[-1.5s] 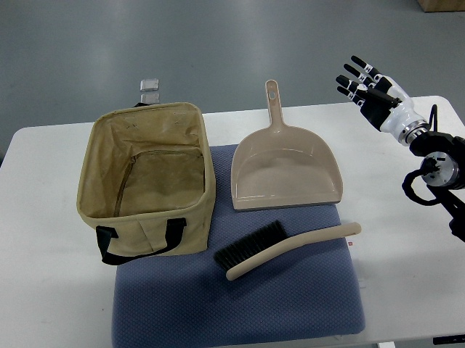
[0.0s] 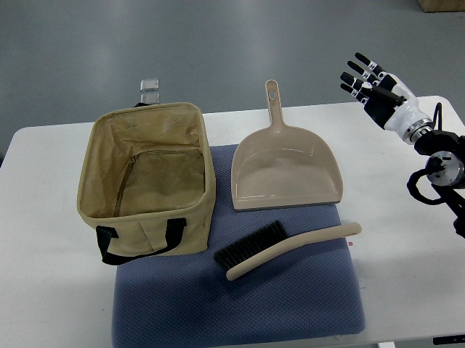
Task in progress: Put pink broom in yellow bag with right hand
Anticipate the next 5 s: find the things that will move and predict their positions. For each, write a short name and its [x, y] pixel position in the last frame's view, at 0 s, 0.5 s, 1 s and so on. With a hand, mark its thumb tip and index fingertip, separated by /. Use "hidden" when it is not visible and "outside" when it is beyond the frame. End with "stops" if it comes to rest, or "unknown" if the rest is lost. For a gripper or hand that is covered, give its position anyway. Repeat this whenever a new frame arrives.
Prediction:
white and black robot hand: [361, 89]/[356, 54] [361, 93]/[357, 55] [360, 97]/[358, 55] [356, 117]/[350, 70] [342, 192]/[311, 139] [343, 225]/[302, 179] [346, 239]/[304, 203] [334, 245]/[296, 216] [331, 246]/[302, 228] [327, 243]/[308, 231] [329, 245]/[306, 232]

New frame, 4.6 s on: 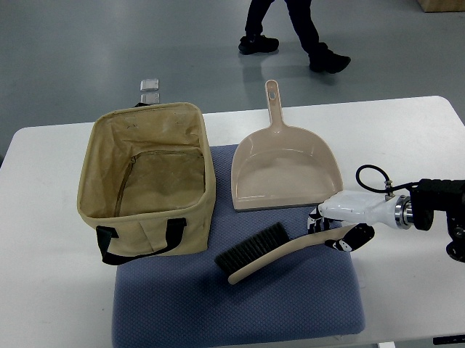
pink hand broom with black bristles: [281, 249] [282, 250] [281, 239] [294, 154] [280, 57] [190, 110] [164, 151] [158, 164] [150, 169] stops
white and black robot hand: [325, 243]/[310, 231] [330, 246]/[305, 233] [325, 214]/[312, 203] [342, 126]/[328, 115] [336, 23]/[322, 10] [239, 66]/[221, 56] [198, 105]/[176, 95] [205, 107]/[170, 74] [228, 83]/[193, 18] [276, 52]/[280, 6] [318, 49]/[337, 18]

